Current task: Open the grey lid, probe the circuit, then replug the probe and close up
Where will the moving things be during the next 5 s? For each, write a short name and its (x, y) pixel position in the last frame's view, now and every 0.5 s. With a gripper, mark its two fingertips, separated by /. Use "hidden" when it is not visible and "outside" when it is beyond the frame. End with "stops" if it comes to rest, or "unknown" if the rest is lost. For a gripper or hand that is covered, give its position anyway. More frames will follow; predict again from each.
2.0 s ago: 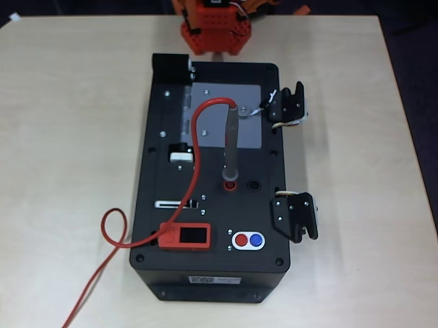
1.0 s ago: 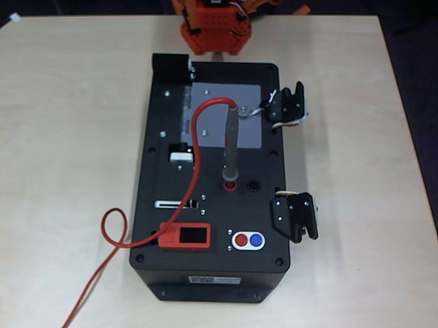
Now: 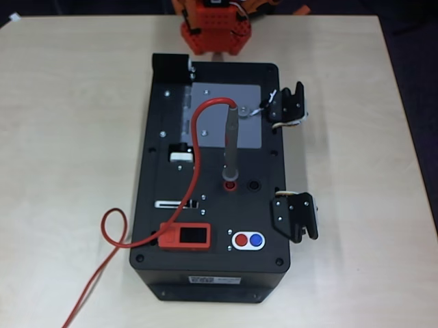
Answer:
orange robot gripper: outside outside outside outside (248, 28)/(257, 28) (248, 85)/(256, 84) (258, 87)/(267, 82) (254, 98)/(268, 82) (258, 112)/(273, 93) (263, 118)/(277, 100) (267, 115)/(277, 104)

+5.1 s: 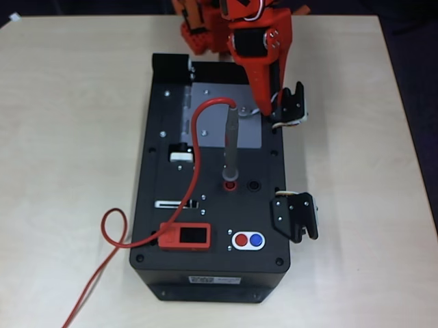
grey hinged lid: (224, 115) (222, 109) (218, 103) (205, 98) (181, 95) (175, 93) (181, 92) stops
orange robot gripper: (268, 115)/(277, 105) (259, 97)/(267, 89) (245, 81)/(253, 76) (210, 76)/(218, 73) (164, 70)/(172, 70) (128, 75)/(145, 76) (105, 86)/(134, 85) (92, 74)/(118, 74) (103, 40)/(111, 43) (211, 70)/(219, 71) (206, 91)/(214, 91)

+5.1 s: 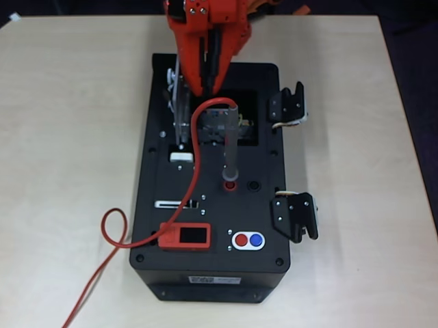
grey hinged lid: (177, 92) (160, 92) stops
grey probe with red cable: (231, 146) (231, 146) (231, 146) (231, 146) (231, 146) (237, 145) (233, 145) (232, 145) (233, 143) (226, 125) (226, 103)
orange robot gripper: (201, 95)/(210, 94) (192, 104)/(201, 103) (197, 121)/(217, 117) (205, 141)/(239, 133) (207, 168)/(242, 163) (224, 161)/(261, 156) (219, 173)/(250, 170) (219, 179)/(242, 177) (226, 176)/(239, 176) (219, 162)/(233, 162) (218, 141)/(232, 141)

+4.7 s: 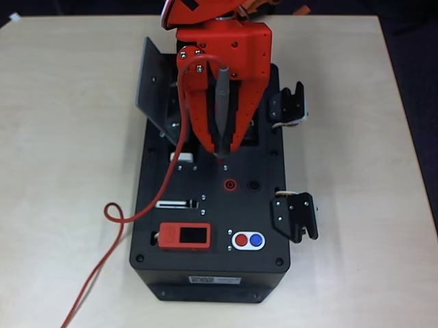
grey probe with red cable: (222, 113) (229, 96) (233, 70) (221, 58) (216, 54) (213, 55) (211, 58) (211, 60) (210, 63) (208, 65) (206, 67)
orange robot gripper: (215, 153)/(229, 152) (220, 133)/(234, 133) (225, 107)/(239, 105) (213, 93)/(227, 93) (208, 89)/(221, 88) (204, 89)/(218, 89) (202, 91)/(216, 90) (202, 93)/(216, 92) (201, 95)/(215, 95) (200, 98)/(212, 97) (198, 100)/(211, 99)

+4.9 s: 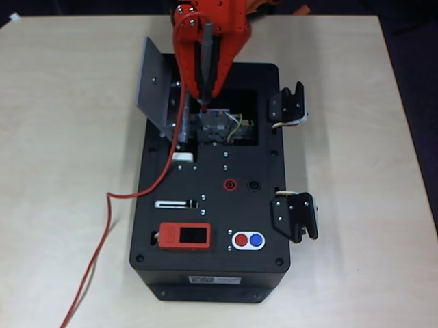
grey probe with red cable: (206, 67) (206, 66) (206, 65) (206, 65) (207, 64) (205, 59) (210, 55) (214, 59) (229, 78) (248, 101) (256, 115)
orange robot gripper: (198, 100)/(211, 98) (198, 101)/(211, 100) (198, 102)/(211, 100) (198, 102)/(211, 100) (198, 102)/(211, 100) (197, 98)/(210, 98) (202, 98)/(214, 98) (207, 108)/(220, 107) (222, 129)/(235, 128) (241, 153)/(255, 152) (250, 164)/(264, 163)

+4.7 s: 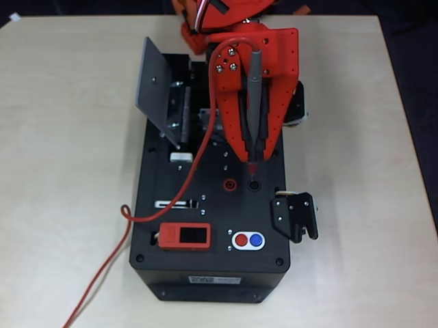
grey probe with red cable: (254, 111) (258, 118) (262, 126) (259, 127) (256, 127) (254, 129) (255, 133) (256, 146) (258, 147) stops
orange robot gripper: (247, 162)/(261, 161) (252, 166)/(266, 164) (256, 170)/(270, 168) (253, 170)/(266, 168) (250, 170)/(263, 169) (248, 171)/(262, 170) (249, 175)/(262, 173) (250, 187)/(263, 185) (251, 193)/(265, 191) (251, 189)/(267, 186) (241, 175)/(269, 170)

